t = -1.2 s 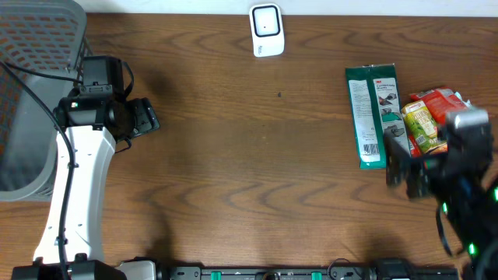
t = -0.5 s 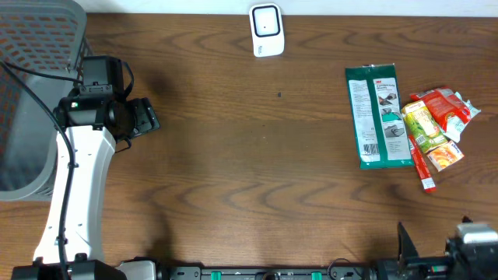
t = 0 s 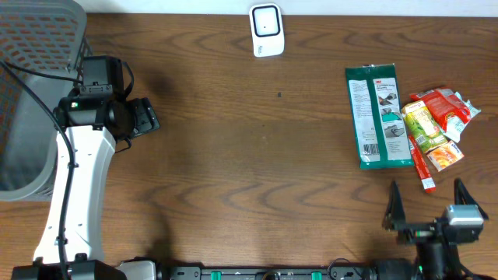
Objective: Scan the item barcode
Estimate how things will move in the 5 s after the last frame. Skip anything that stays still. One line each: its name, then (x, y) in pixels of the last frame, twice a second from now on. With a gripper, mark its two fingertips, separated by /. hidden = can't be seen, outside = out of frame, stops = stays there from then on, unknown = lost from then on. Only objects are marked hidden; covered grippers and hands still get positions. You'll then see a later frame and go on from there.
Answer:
robot's left gripper: (116, 127)/(149, 115) (116, 127)/(149, 115) (116, 127)/(149, 115) (116, 127)/(149, 115) (116, 127)/(149, 115) (115, 127)/(149, 115) (85, 130)/(128, 116) (76, 179)/(123, 165) (91, 194)/(134, 183) (83, 162)/(127, 156) (101, 154)/(140, 150)
robot's right gripper: (394, 180)/(452, 178) (384, 148)/(438, 147) (365, 152)/(411, 151) (358, 159)/(400, 158) stops

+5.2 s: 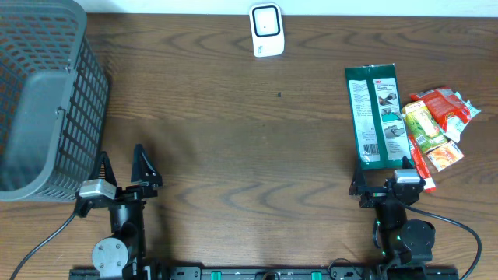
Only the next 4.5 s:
robot's left gripper: (104, 155)/(142, 151) (120, 164)/(154, 158) (126, 162)/(163, 161) stops

